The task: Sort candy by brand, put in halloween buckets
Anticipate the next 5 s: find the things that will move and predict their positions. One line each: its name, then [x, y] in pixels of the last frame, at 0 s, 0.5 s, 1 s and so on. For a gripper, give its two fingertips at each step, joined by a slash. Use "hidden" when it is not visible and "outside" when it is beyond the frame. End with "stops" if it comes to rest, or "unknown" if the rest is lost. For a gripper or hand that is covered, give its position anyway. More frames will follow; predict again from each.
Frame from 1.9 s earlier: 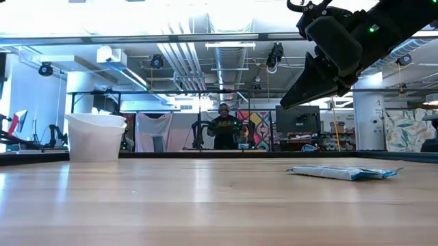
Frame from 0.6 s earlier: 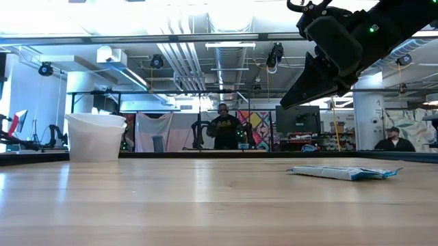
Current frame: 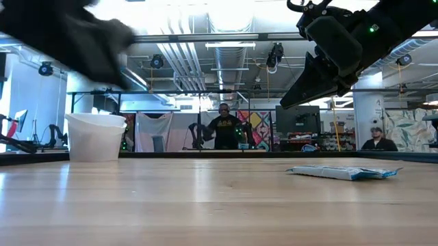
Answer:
white and blue candy bar: [331, 173] [331, 173] [331, 173] [327, 173] [288, 174] [209, 174] [215, 175] [222, 176] [216, 174] [194, 175] hidden
white and blue candy bar: [361, 172] [361, 172] [361, 172] [357, 172] [312, 172] [209, 169] hidden hidden [185, 167] stops
robot's left gripper: [125, 92]/[100, 87] [258, 124]/[264, 123] [314, 139]/[333, 140] [348, 148]/[373, 149] [307, 168]/[323, 170] [197, 153]/[202, 155] [178, 147]/[174, 148] [212, 189]/[211, 196] [201, 195]/[198, 200] [130, 154]/[117, 154] outside

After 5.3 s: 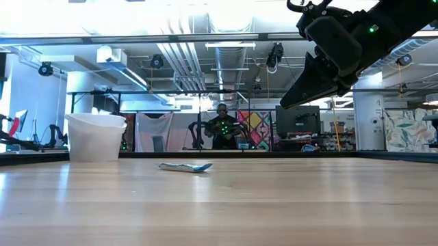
robot's left gripper: outside outside outside [144, 53]/[126, 43] [198, 141]/[193, 137] [192, 145]/[176, 148] [189, 177]/[175, 183] [184, 180]/[178, 182] [183, 161]/[177, 161] [185, 181]/[176, 185] [180, 182]/[175, 186]

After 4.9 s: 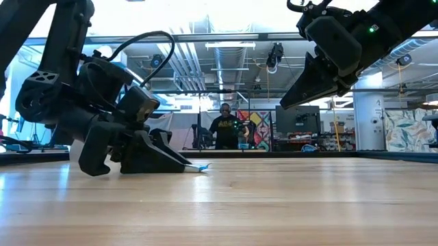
white and blue candy bar: [183, 168] [160, 167] hidden hidden hidden hidden hidden hidden hidden hidden hidden
robot's left gripper: [181, 183]/[175, 187] [163, 169]/[157, 172] [94, 93]/[77, 88] outside outside outside outside [111, 83]/[97, 78] [141, 132]/[137, 131] [134, 92]/[128, 87] [121, 60]/[112, 50]

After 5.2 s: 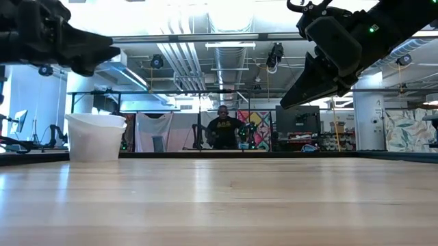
robot's left gripper: [119, 50]/[112, 42] [112, 51]/[106, 46] [114, 70]/[109, 66] [115, 75]/[110, 72] [115, 78]/[110, 75] [115, 78]/[110, 75] [115, 78]/[110, 75] [115, 78]/[110, 76] [116, 80]/[111, 77] stops
robot's right gripper: [283, 103]/[283, 103] [282, 102]/[282, 102] [280, 100]/[280, 100] [280, 97]/[280, 97] [283, 99]/[283, 99] [270, 8]/[269, 10] [298, 55]/[296, 59] [344, 49]/[339, 55] [364, 48]/[356, 54] [355, 74]/[349, 77] [355, 86]/[349, 88]

